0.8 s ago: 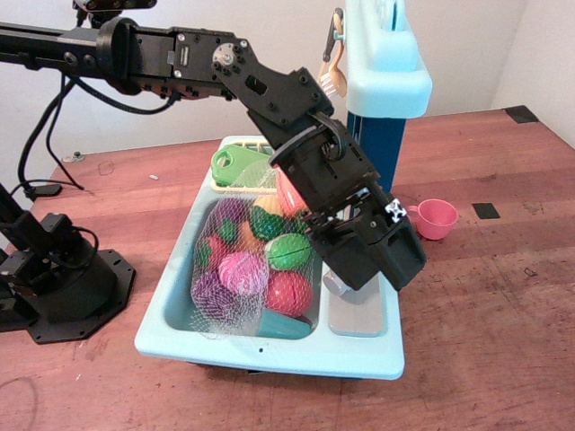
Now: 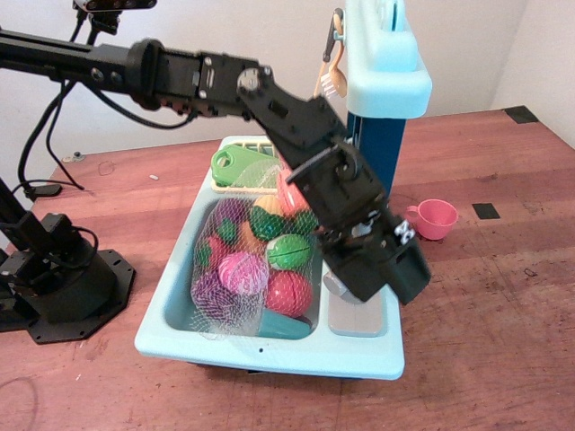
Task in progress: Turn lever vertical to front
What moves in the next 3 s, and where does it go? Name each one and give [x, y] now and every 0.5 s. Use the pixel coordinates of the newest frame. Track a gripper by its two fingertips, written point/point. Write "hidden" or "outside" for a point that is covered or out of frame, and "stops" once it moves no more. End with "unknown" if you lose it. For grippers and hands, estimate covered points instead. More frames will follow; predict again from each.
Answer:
gray faucet lever: [331, 274] hidden [335, 292] [336, 298] hidden hidden [331, 274]
black robot gripper: [373, 293]/[415, 292] [344, 296]/[380, 295] [322, 300]/[353, 297] [327, 311]/[359, 308] [315, 299]/[346, 295] [303, 271]/[332, 265] [296, 254]/[323, 246]

